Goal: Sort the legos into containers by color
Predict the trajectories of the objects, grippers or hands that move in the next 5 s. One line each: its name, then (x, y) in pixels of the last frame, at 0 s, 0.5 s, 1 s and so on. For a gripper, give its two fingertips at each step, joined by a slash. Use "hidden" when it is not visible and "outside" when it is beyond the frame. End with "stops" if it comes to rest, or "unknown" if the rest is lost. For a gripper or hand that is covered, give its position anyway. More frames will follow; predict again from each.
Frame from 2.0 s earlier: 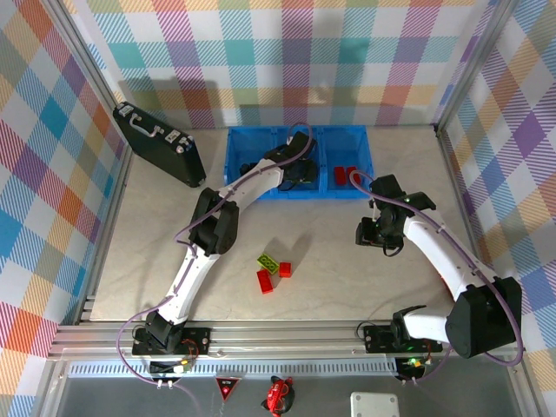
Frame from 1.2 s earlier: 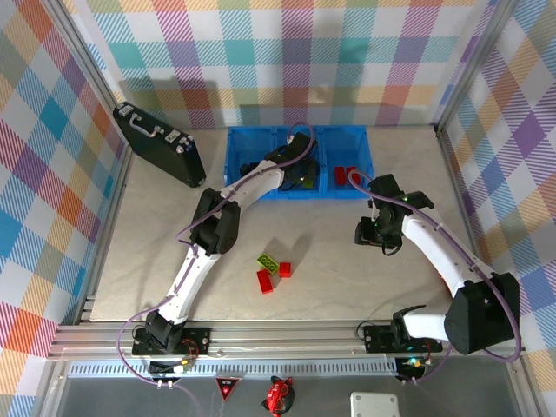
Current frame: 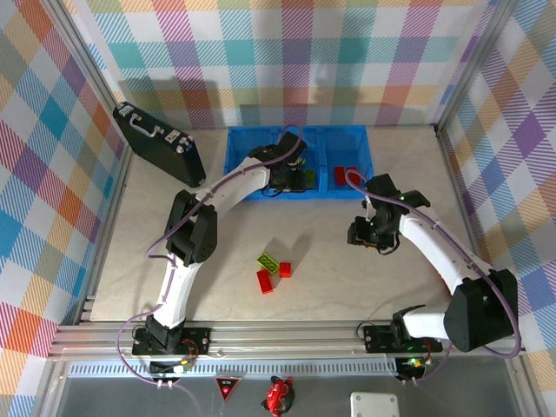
small red square lego brick: (285, 269) (285, 269) (285, 269) (285, 269) (285, 269) (286, 270) (285, 270) (286, 269) (294, 264) (312, 250) (329, 225)
robot's left gripper: (289, 187)/(300, 188) (269, 203)/(281, 204) (235, 218)/(248, 218) (215, 225)/(228, 223) (216, 226)/(230, 224) (217, 225)/(230, 223) (217, 225)/(230, 223) (218, 226)/(231, 224) (221, 227)/(234, 224) (233, 233)/(246, 231) (237, 247)/(251, 245)
robot's right gripper: (352, 242)/(366, 245) (332, 243)/(345, 244) (302, 249)/(316, 248) (278, 262)/(291, 259) (279, 267)/(293, 264) (279, 269)/(292, 266) (280, 269)/(291, 266) (280, 267)/(290, 265) (286, 261)/(296, 259) (307, 250)/(317, 248) (329, 228)/(339, 228)

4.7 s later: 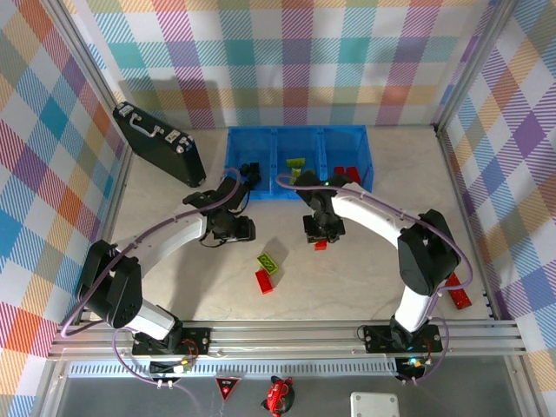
small red square lego brick: (321, 243) (334, 213) (344, 183) (338, 171) (336, 172) stops
lime green lego brick: (268, 263) (268, 263) (268, 263) (268, 263) (268, 263) (268, 263) (268, 263) (268, 263) (268, 263) (272, 264) (279, 267)
robot's left gripper: (237, 238)/(250, 236) (237, 250)/(250, 248) (235, 250)/(248, 248) (230, 253)/(244, 251) (229, 255)/(242, 253) (228, 258)/(242, 256) (230, 259)/(244, 258) (237, 259)/(251, 258) (255, 257)/(273, 256) (262, 261)/(281, 261) (277, 261)/(293, 262)
robot's right gripper: (316, 241)/(326, 239) (333, 212)/(343, 212) (341, 181)/(351, 181) (334, 167)/(343, 168) (331, 169)/(341, 170) (330, 171)/(340, 172) (331, 168)/(343, 170) (338, 169)/(350, 170) (347, 186)/(359, 187) (350, 194)/(363, 195) (351, 194)/(364, 195)

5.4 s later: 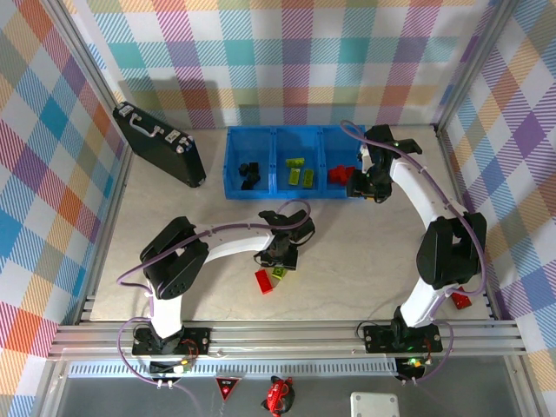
lime green lego brick: (281, 268) (280, 268) (279, 268) (286, 256) (292, 226) (297, 195) hidden hidden hidden hidden hidden
robot's left gripper: (273, 263)/(288, 265) (273, 267)/(285, 269) (273, 265)/(284, 267) (281, 254)/(291, 256) (293, 223)/(303, 226) (292, 191)/(301, 192) (299, 167)/(309, 167) (287, 169)/(296, 171) (280, 167)/(292, 170) (283, 172)/(295, 174) (286, 182)/(298, 184)
robot's right gripper: (352, 196)/(365, 197) (351, 197)/(364, 198) (351, 196)/(364, 197) (353, 199)/(366, 200) (358, 205)/(372, 206) (364, 210)/(378, 211) (367, 214)/(381, 216) (367, 218)/(382, 219) (368, 219)/(383, 220) (368, 219)/(382, 220) (363, 221)/(376, 222)

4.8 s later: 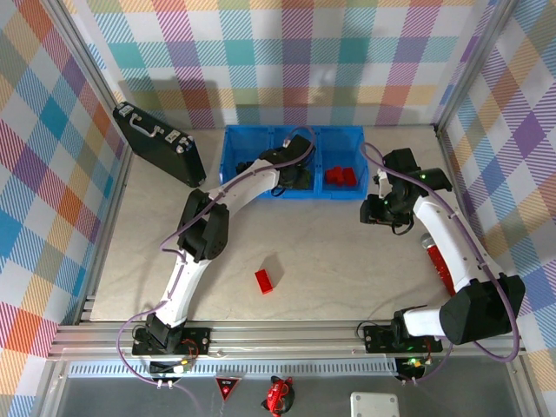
long red lego brick: (264, 281) (264, 281) (264, 281) (264, 281) (264, 281) (264, 281) (264, 281) (264, 281) (264, 281) (269, 281) (285, 270)
robot's left gripper: (285, 179)/(297, 181) (281, 195)/(293, 197) (253, 204)/(265, 205) (217, 208)/(230, 207) (195, 212)/(208, 210) (190, 220)/(204, 218) stops
robot's right gripper: (365, 220)/(379, 221) (354, 221)/(367, 223) (322, 237)/(335, 237) (285, 254)/(297, 251) (257, 271)/(269, 265) (252, 273)/(268, 267) (255, 276)/(268, 271) (255, 276)/(267, 272) (256, 277)/(268, 273) (257, 277)/(267, 273) (277, 266)/(288, 263)

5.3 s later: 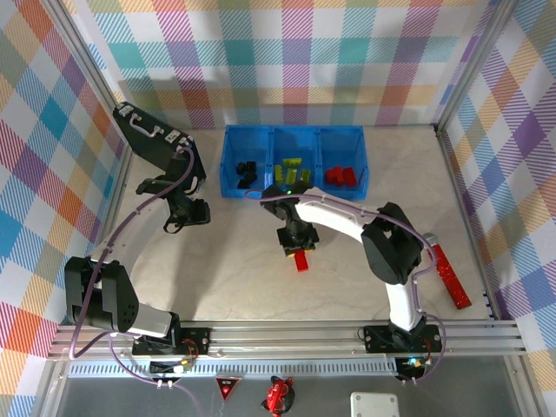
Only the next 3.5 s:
long red lego brick: (301, 259) (328, 222) (335, 179) (343, 165) (346, 157) stops
robot's left gripper: (190, 220)/(203, 219) (188, 221)/(202, 219) (189, 223)/(203, 221) (190, 222)/(203, 220) (189, 224)/(203, 221) (187, 225)/(211, 217) (176, 217)/(205, 207) (169, 216)/(199, 211)
robot's right gripper: (295, 253)/(305, 251) (322, 217)/(333, 216) (330, 172)/(341, 171) (334, 158)/(344, 156) (338, 143)/(350, 141) (340, 152)/(359, 148) (350, 170)/(380, 167) (377, 221)/(407, 223)

